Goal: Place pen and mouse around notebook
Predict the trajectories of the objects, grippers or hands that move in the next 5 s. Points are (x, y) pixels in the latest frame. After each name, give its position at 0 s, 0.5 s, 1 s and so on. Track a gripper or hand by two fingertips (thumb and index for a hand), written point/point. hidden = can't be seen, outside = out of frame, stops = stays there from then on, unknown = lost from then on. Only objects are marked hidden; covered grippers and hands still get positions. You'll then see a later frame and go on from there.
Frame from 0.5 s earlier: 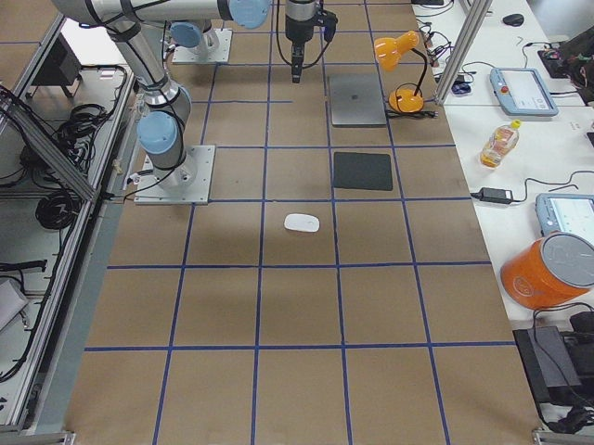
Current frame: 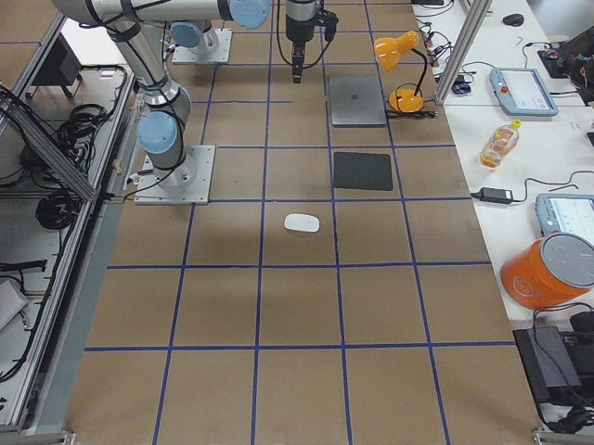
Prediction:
pink pen: hidden hidden hidden hidden hidden (303, 17) (303, 17) (306, 24) (310, 34) (311, 47) (305, 67)
right gripper: (297, 83)/(297, 74) (298, 104)/(298, 95) (299, 127)/(300, 117) (302, 163)/(303, 152) (305, 199)/(306, 188) (306, 224)/(308, 213) (307, 231)/(309, 218) (306, 233)/(308, 219) stops
left gripper: outside outside outside outside outside (308, 20)/(308, 14) (307, 20)/(307, 15) (310, 27)/(310, 22) (315, 36)/(313, 31) (315, 48)/(314, 43) (306, 66)/(309, 63)
human hand: outside outside (561, 32)/(543, 27) (559, 36)/(544, 31) (556, 40)/(546, 34) stops

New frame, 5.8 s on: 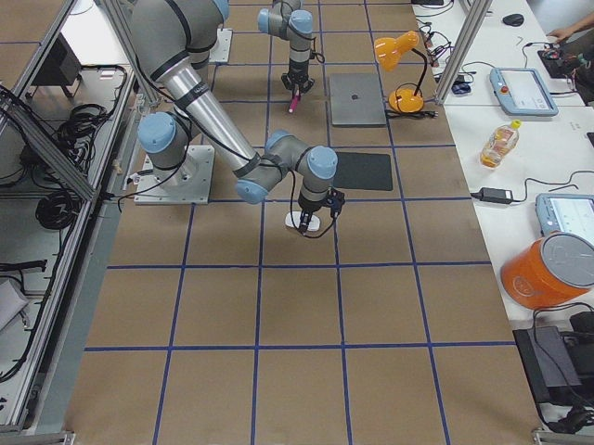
white computer mouse: (303, 221) (320, 210) (337, 200) (349, 189) (361, 177) (371, 167) stops
right gripper: (303, 231)/(305, 215) (321, 220)/(322, 205) (338, 209)/(339, 194) (351, 197)/(351, 183) (364, 184)/(364, 171) (376, 174)/(375, 160) (374, 177)/(374, 161) (356, 146)/(358, 133) (338, 118)/(341, 108) (320, 104)/(322, 94) (305, 93)/(307, 84)
left gripper: (292, 95)/(301, 96) (299, 64)/(311, 70) (304, 35)/(321, 46) outside outside outside outside outside outside outside outside

